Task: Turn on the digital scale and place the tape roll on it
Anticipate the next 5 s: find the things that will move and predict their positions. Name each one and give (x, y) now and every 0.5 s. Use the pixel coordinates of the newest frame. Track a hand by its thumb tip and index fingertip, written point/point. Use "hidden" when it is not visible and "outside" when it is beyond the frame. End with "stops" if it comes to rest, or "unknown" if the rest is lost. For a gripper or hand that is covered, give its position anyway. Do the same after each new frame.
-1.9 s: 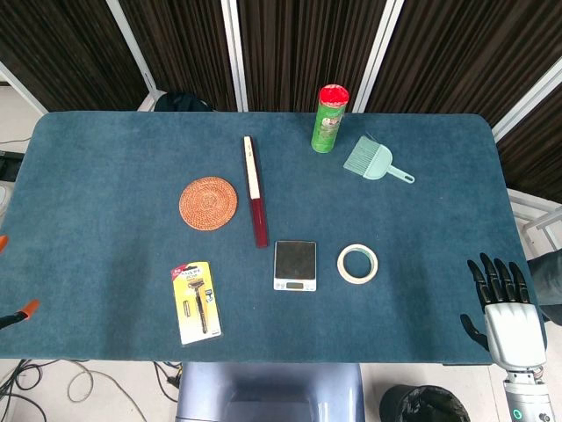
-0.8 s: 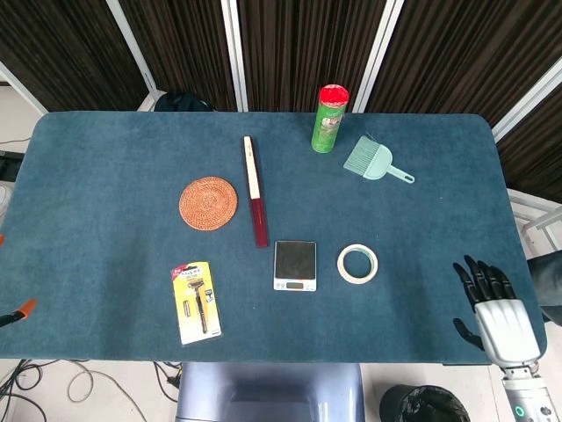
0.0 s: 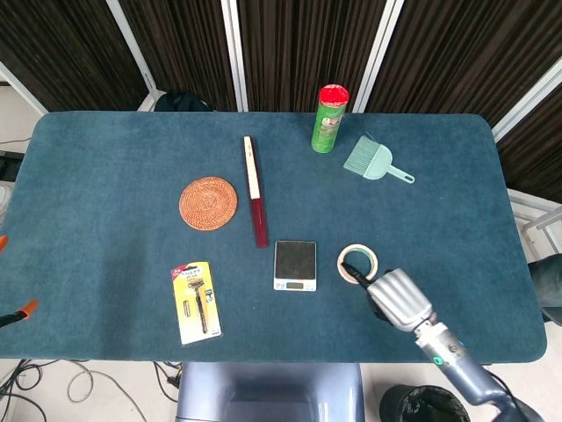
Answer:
right robot hand: (370, 294)/(342, 263) (328, 300)/(299, 275) (315, 301)/(286, 280) (311, 301)/(283, 283) (304, 302)/(279, 285) (302, 301)/(277, 284) (301, 301)/(276, 284) (301, 301)/(276, 284) (302, 301)/(277, 284) (302, 299)/(278, 284) (304, 288)/(280, 268)

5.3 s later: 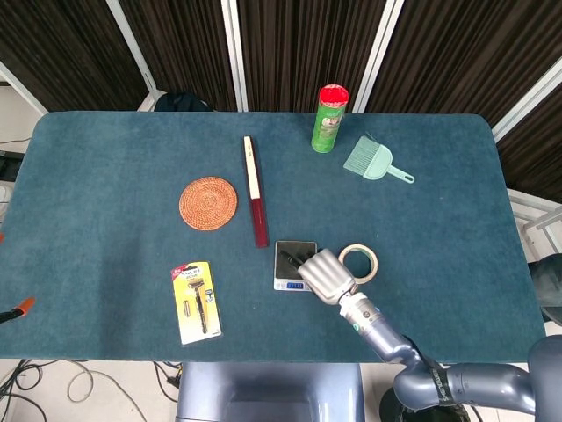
white tape roll: (357, 264) (357, 264) (357, 264) (357, 264) (357, 264) (351, 262) (321, 256) (296, 259) stops
right robot hand: (306, 276)/(281, 251) (335, 277)/(311, 239) (349, 281)/(327, 243) (355, 283)/(334, 245) (358, 284)/(338, 247) (352, 283)/(333, 247) (325, 277)/(303, 242) (301, 279)/(277, 245) (296, 281)/(271, 245) (300, 280)/(273, 242) (345, 286)/(318, 237)

